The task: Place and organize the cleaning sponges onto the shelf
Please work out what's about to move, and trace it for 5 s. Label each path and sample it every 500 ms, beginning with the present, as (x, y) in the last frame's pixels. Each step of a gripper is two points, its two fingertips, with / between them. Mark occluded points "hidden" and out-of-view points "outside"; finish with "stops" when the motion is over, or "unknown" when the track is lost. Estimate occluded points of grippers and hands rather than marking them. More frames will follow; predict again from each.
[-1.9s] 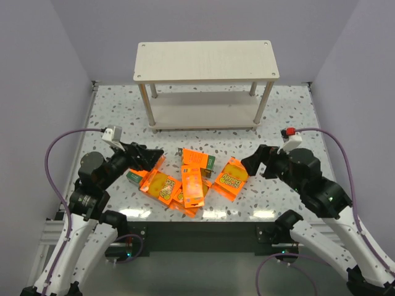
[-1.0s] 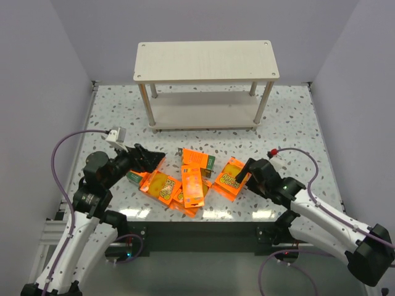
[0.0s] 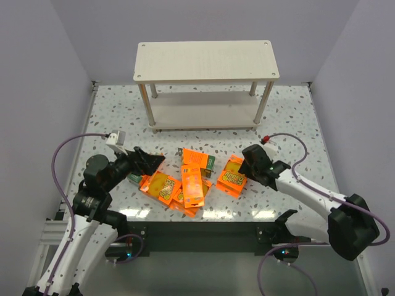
orange Scrub Daddy sponge box: (232, 176) (234, 176) (231, 173) (231, 166) (233, 159) (233, 156) (233, 155) (233, 155) (233, 155) (235, 153) (234, 151)
robot's right gripper: (242, 168)/(253, 173) (242, 154)/(257, 156) (246, 173)/(259, 180) (243, 166)/(252, 170) (247, 153)/(248, 153) (243, 147)/(244, 147) (243, 138)/(262, 140) (236, 156)/(246, 167) (232, 159)/(240, 170) (242, 146)/(251, 157) (239, 149)/(251, 159)

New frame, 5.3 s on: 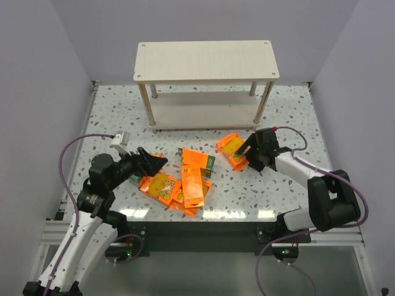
orange Scrub Daddy sponge box: (234, 151) (231, 149) (230, 150) (231, 153) (231, 154) (228, 150) (224, 147) (232, 143) (238, 125) (238, 109) (236, 104)
robot's right gripper: (237, 152)/(249, 164) (241, 154)/(243, 156) (240, 153)/(241, 153) (245, 153)/(245, 153) (240, 148)/(249, 158) (235, 154)/(242, 161) (237, 152)/(237, 153) (244, 151)/(244, 151) (246, 136)/(247, 137) (242, 115)/(242, 115) (240, 114)/(240, 114)

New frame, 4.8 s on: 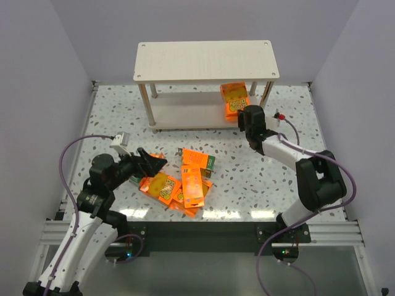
orange Scrub Daddy sponge box: (190, 195) (190, 195) (190, 195) (190, 195) (190, 195) (190, 195) (191, 195) (193, 195) (193, 195) (204, 198) (205, 198)
robot's left gripper: (151, 159)/(166, 160) (151, 159)/(166, 160) (151, 159)/(166, 160) (151, 158)/(166, 159) (161, 164)/(175, 163) (187, 176)/(199, 181) (180, 174)/(189, 176) (176, 176)/(181, 176) (174, 176)/(177, 176) (168, 187)/(172, 187) (165, 187)/(171, 187)
robot's right gripper: (240, 111)/(240, 112) (241, 118)/(241, 119) (239, 113)/(238, 116) (241, 102)/(241, 116) (216, 142)/(229, 146) (217, 174)/(231, 171) (218, 176)/(232, 173) (214, 180)/(227, 176) (199, 181)/(213, 179) (189, 186)/(203, 186) (189, 184)/(204, 184)

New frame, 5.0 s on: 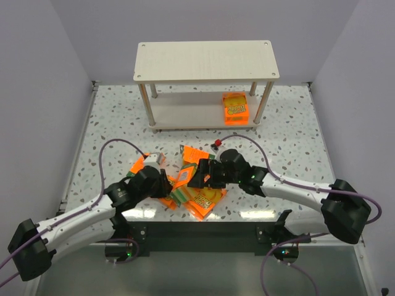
orange and green sponge multipack: (186, 184) (187, 183) (188, 183) (188, 185) (187, 166) (187, 114) (157, 65) (144, 44) (151, 50) (155, 59) (155, 59)
robot's left gripper: (167, 187)/(172, 187) (158, 170)/(175, 170) (182, 169)/(198, 176) (190, 173)/(190, 174) (186, 153)/(186, 153) (180, 105)/(180, 105) (147, 53)/(148, 53) (132, 31)/(133, 31) (142, 39)/(142, 39) (137, 48)/(152, 43) (121, 44)/(129, 42)
robot's right gripper: (188, 184)/(204, 184) (200, 181)/(217, 181) (217, 178)/(237, 179) (217, 177)/(237, 178) (219, 177)/(239, 178) stops

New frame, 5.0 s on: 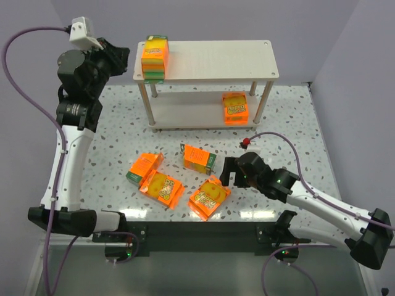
orange Scrub Daddy sponge box: (209, 197) (209, 197) (209, 197) (209, 197) (209, 197) (209, 197) (209, 197) (207, 195) (211, 192) (219, 189) (222, 187)
robot's left gripper: (125, 49)/(128, 48) (146, 73)/(146, 73) (156, 76)/(156, 76) (158, 71)/(158, 71) (143, 74)/(154, 75) (180, 143)/(180, 143) (191, 171)/(191, 171) (196, 185)/(196, 185) (198, 194)/(198, 194) (211, 200)/(211, 200) (225, 207)/(225, 207)
robot's right gripper: (221, 177)/(241, 177) (218, 177)/(238, 177) (218, 177)/(238, 177) (219, 178)/(239, 177) (218, 179)/(238, 178) (228, 196)/(233, 197) (231, 203)/(231, 203) (222, 194)/(222, 194) (220, 178)/(222, 178) (220, 154)/(237, 156) (231, 178)/(247, 184)

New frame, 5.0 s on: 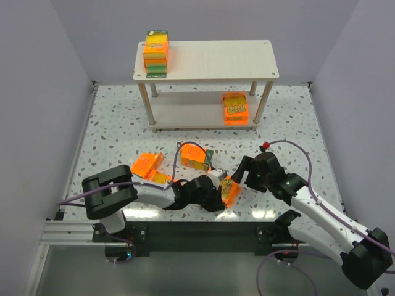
orange Scrub Daddy sponge box: (222, 187) (219, 187) (218, 186) (219, 178) (217, 152) (205, 113) (200, 101) (203, 104) (205, 108) stops
robot's left gripper: (224, 207)/(224, 207) (218, 188)/(218, 188) (191, 180)/(191, 180) (177, 176)/(177, 176) (167, 174)/(167, 174) (163, 174)/(163, 174) (164, 174)/(164, 174) (163, 175)/(163, 175) (163, 175)/(163, 175) (169, 170)/(169, 170) (168, 165)/(168, 165)
robot's right gripper: (232, 177)/(248, 183) (225, 183)/(235, 190) (222, 185)/(223, 186) (235, 189)/(235, 189) (226, 152)/(226, 152) (209, 113)/(209, 113) (205, 103)/(205, 104) (207, 112)/(207, 113) (206, 107)/(208, 119) (212, 115)/(220, 127) (195, 160)/(213, 151)

